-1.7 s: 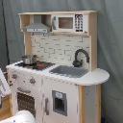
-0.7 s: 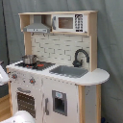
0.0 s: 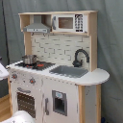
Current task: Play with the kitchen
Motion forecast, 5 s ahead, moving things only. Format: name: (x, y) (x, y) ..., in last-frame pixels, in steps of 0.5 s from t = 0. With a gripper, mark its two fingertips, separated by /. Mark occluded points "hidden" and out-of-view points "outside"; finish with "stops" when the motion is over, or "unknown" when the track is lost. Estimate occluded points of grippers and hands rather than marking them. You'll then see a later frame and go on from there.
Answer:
white robot gripper: (1, 58)/(9, 68) (1, 54)/(10, 63) (1, 50)/(11, 59) (2, 47)/(12, 54) (3, 44)/(14, 50) (5, 42)/(16, 46) (9, 40)/(20, 44) (14, 39)/(25, 42) (20, 38)/(31, 40) (26, 35)/(37, 36) (33, 32)/(44, 32)

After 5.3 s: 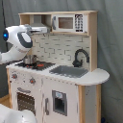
white toy microwave door: (70, 23) (70, 23) (70, 23) (70, 23) (70, 23) (69, 23) (69, 23) (68, 23) (67, 24) stops
white robot gripper: (37, 30)/(48, 29) (43, 27)/(54, 27) (48, 27)/(59, 28) (51, 27)/(59, 28) (54, 26)/(56, 27) (53, 26)/(55, 27) (52, 26)/(54, 27) (50, 27)/(52, 27) (48, 26)/(52, 27) (46, 26)/(53, 27) (43, 25)/(54, 26)

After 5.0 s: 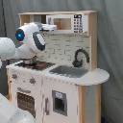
white robot gripper: (43, 25)/(54, 26) (38, 19)/(49, 20) (32, 13)/(44, 13) (26, 9)/(38, 10) (19, 5)/(32, 6) (14, 3)/(28, 4) (12, 3)/(26, 5) (10, 4)/(24, 7) (8, 6)/(22, 9) (7, 7)/(20, 11) (5, 8)/(19, 13)

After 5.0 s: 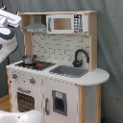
white robot gripper: (5, 8)/(19, 13) (4, 9)/(18, 15) (6, 10)/(19, 18) (10, 11)/(21, 19) (13, 11)/(23, 21) (16, 13)/(25, 25) (19, 15)/(27, 28) (22, 17)/(29, 29) (26, 17)/(32, 29) (29, 17)/(34, 29) (31, 17)/(35, 28)

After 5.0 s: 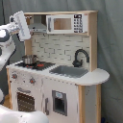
white toy microwave door: (67, 24) (67, 24) (67, 24) (66, 24) (66, 24) (67, 25) (67, 25) (68, 25) (69, 26) (69, 26) (70, 26)
white robot gripper: (31, 17)/(35, 28) (36, 19)/(38, 27) (45, 23)/(46, 25) (47, 23)/(47, 25) (48, 24)/(48, 26) (48, 25)/(48, 27) (48, 26)/(48, 28) (51, 27)/(51, 29) (52, 27)/(52, 30) (53, 27)/(53, 30) (54, 27)/(54, 31)

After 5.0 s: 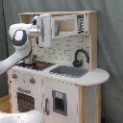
white robot gripper: (54, 27)/(54, 31) (51, 23)/(51, 34) (42, 20)/(44, 35) (30, 21)/(34, 35) (17, 21)/(23, 34) (12, 25)/(18, 37) (10, 31)/(17, 42) (11, 34)/(20, 44) (12, 37)/(20, 47) (11, 41)/(20, 50) (10, 46)/(19, 54)

